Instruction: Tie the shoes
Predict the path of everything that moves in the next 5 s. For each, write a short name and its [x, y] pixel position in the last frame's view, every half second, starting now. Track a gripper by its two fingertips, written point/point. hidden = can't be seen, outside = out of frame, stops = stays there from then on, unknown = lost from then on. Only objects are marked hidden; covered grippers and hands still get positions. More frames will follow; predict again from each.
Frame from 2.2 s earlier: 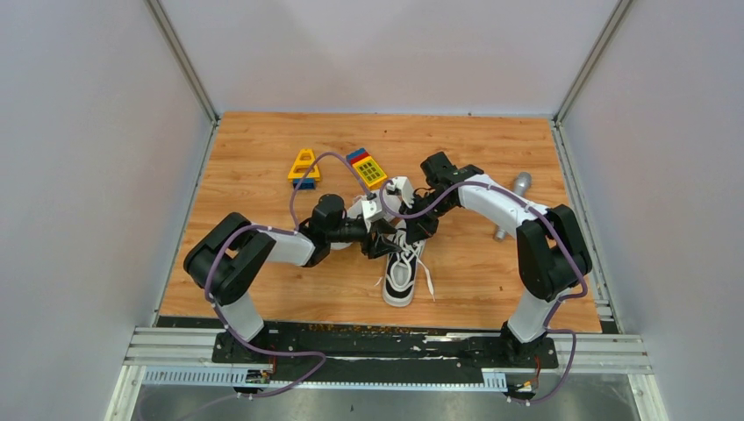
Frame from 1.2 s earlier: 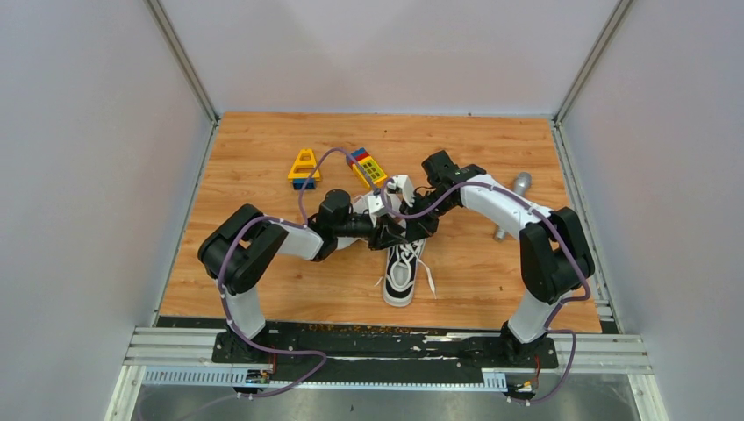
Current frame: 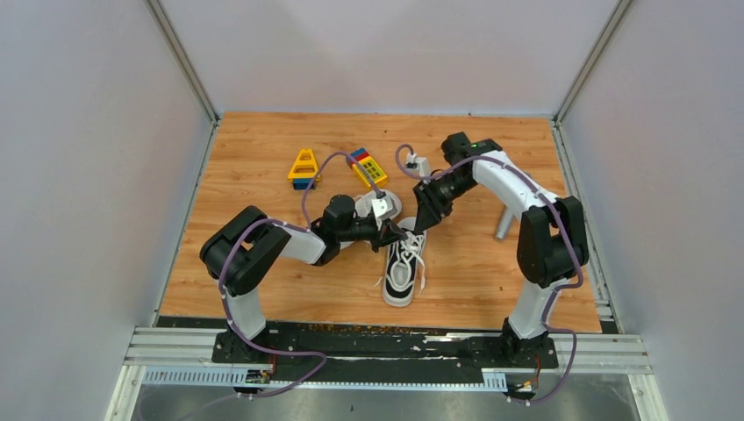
robot's right gripper: [417, 231]/[419, 228] [419, 227]/[422, 223] [414, 240]/[415, 235] [412, 241]/[413, 236] [414, 239]/[416, 235] [410, 242]/[411, 237] [408, 246]/[409, 243] [407, 246]/[407, 246] [410, 243]/[410, 243] [412, 239]/[413, 239] [424, 241]/[425, 240]

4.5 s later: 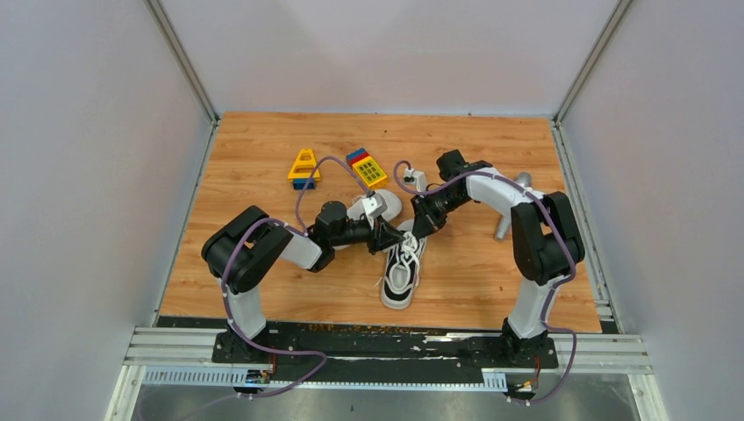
robot's left gripper: [405, 237]/[405, 238] [402, 238]/[403, 239] [400, 235]/[403, 242] [403, 231]/[403, 241] [407, 236]/[405, 248] [412, 240]/[410, 249] [413, 238]/[411, 246] [409, 239]/[409, 239] [388, 245]/[388, 245] stops

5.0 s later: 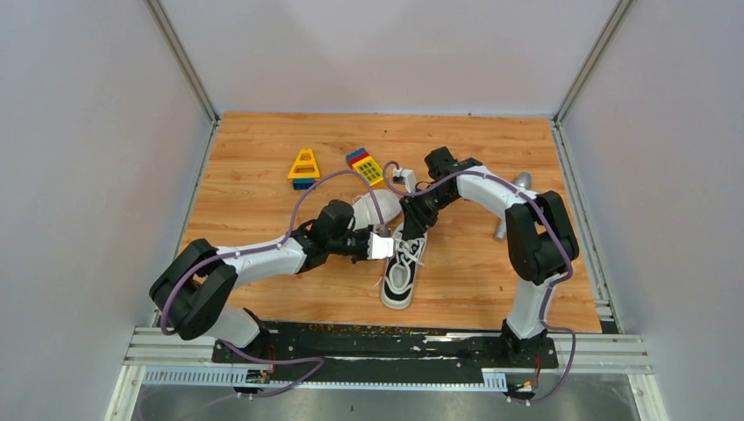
robot's left gripper: [388, 250]/[388, 250] [389, 247]/[389, 247] [389, 246]/[389, 246] [382, 254]/[382, 254] [372, 249]/[372, 249] [357, 253]/[357, 253] [352, 254]/[352, 254] [348, 254]/[348, 254] [343, 236]/[344, 242] [363, 197]/[367, 207] [370, 216]/[374, 234]
robot's right gripper: [404, 239]/[407, 235] [404, 241]/[406, 237] [403, 243]/[403, 242] [421, 248]/[421, 248] [432, 243]/[432, 243] [438, 248]/[438, 248] [445, 250]/[445, 250] [445, 255]/[446, 254] [446, 231]/[451, 227] [452, 209]/[467, 199] [436, 226]/[460, 224]

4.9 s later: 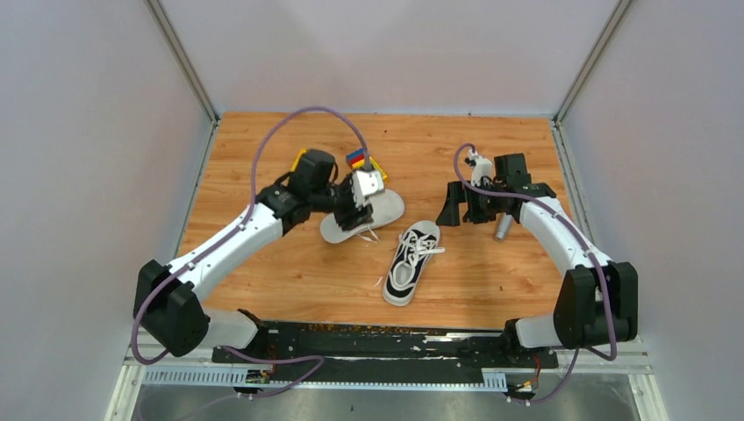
black sneaker with white laces: [412, 263] [445, 238] [479, 213] [486, 207] stops
black sneaker with white laces: [363, 216] [363, 216] [363, 216] [363, 216] [365, 220] [378, 239] [387, 252] [389, 254] stops
silver microphone: [513, 206] [521, 207] [529, 208] [549, 213] [578, 226] [594, 236] stops
robot's left gripper: [369, 202]/[374, 220] [395, 271]/[395, 288] [448, 182]/[455, 196] [387, 158]/[399, 172] [325, 204]/[338, 209] [353, 221]/[360, 225] [368, 215]/[373, 228] [356, 250]/[365, 256] [383, 254]/[387, 261] [346, 216]/[355, 232] [359, 250]/[363, 263]
robot's right gripper: [436, 222]/[461, 219] [431, 233]/[453, 239] [480, 188]/[504, 200] [464, 196]/[486, 204] [459, 190]/[482, 194] [459, 193]/[482, 197] [445, 214]/[468, 215] [414, 253]/[435, 254] [390, 197]/[407, 196] [425, 221]/[430, 207] [414, 242]/[411, 224]

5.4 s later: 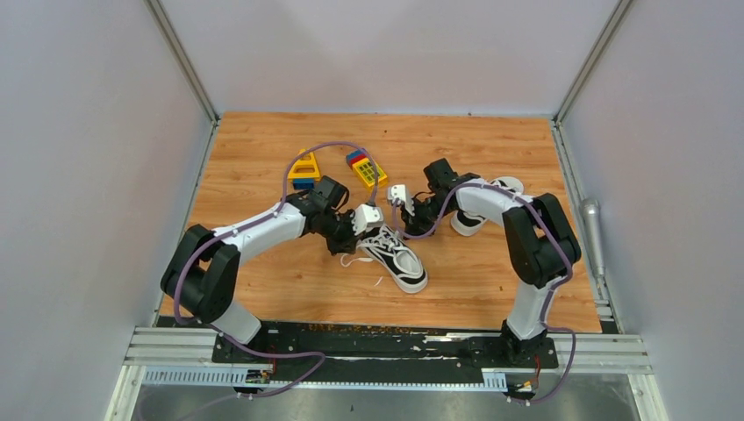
robot's left gripper: [355, 253]/[355, 253] [364, 225]/[364, 225] [360, 241]/[360, 241] [358, 237]/[358, 237] [358, 243]/[358, 243] [363, 219]/[363, 219] [366, 222]/[367, 224] [315, 196]/[331, 199] [316, 227]/[330, 220] [318, 239]/[329, 232] [317, 231]/[328, 224]
robot's right gripper: [404, 238]/[404, 237] [411, 233]/[412, 229] [406, 260]/[405, 254] [408, 256]/[408, 240] [404, 238]/[404, 238] [415, 224]/[415, 223] [411, 215]/[412, 213] [430, 205]/[441, 199] [424, 222]/[441, 226] [422, 236]/[433, 238] [426, 241]/[429, 242]

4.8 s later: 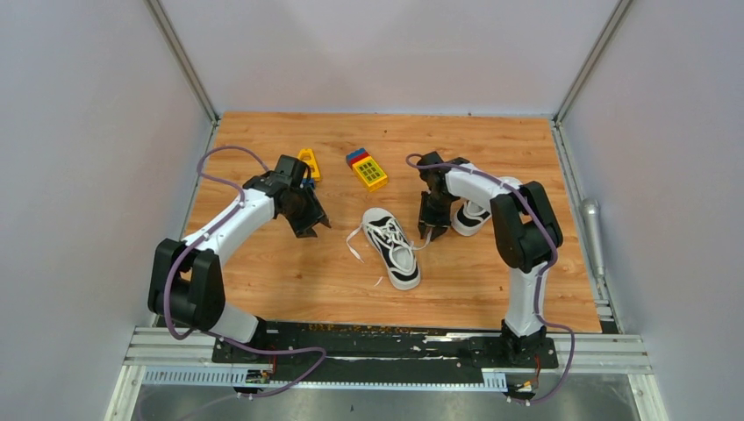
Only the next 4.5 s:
black sneaker with white laces: [392, 248] [392, 248] [392, 248] [392, 248] [392, 248] [390, 228] [387, 208] stops
robot's left gripper: [317, 233]/[328, 225] [321, 230]/[330, 223] [338, 241]/[348, 237] [348, 243]/[353, 241] [348, 215]/[348, 215] [358, 150]/[358, 150] [371, 123]/[371, 123] [381, 145]/[381, 145] [369, 149]/[369, 149] [356, 156]/[356, 156]
robot's right gripper: [424, 241]/[432, 243] [426, 231]/[426, 231] [424, 183]/[424, 183] [421, 185]/[422, 185] [422, 180]/[423, 180] [416, 143]/[417, 142] [404, 145]/[404, 144] [400, 151]/[400, 150] [401, 168]/[411, 161] [401, 209]/[407, 206]

